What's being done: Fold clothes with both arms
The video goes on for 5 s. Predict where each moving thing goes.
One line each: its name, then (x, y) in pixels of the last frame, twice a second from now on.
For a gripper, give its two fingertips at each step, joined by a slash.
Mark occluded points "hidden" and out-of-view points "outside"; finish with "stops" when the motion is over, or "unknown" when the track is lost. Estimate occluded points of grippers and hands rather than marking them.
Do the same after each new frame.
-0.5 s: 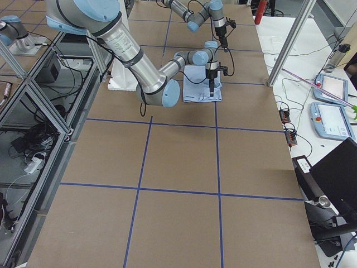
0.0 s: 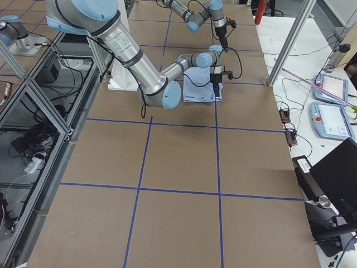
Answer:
robot's left gripper: (223, 48)/(226, 53) (222, 47)/(225, 51) (222, 32)/(224, 36) (228, 7)/(226, 14) outside outside outside outside stops
robot's right gripper: (215, 98)/(217, 102) (227, 104)/(231, 108) (236, 102)/(242, 109) (240, 117)/(246, 131) (226, 145)/(230, 164) (214, 158)/(215, 177) (212, 159)/(211, 178) (208, 164)/(207, 184) (209, 168)/(209, 188) stops

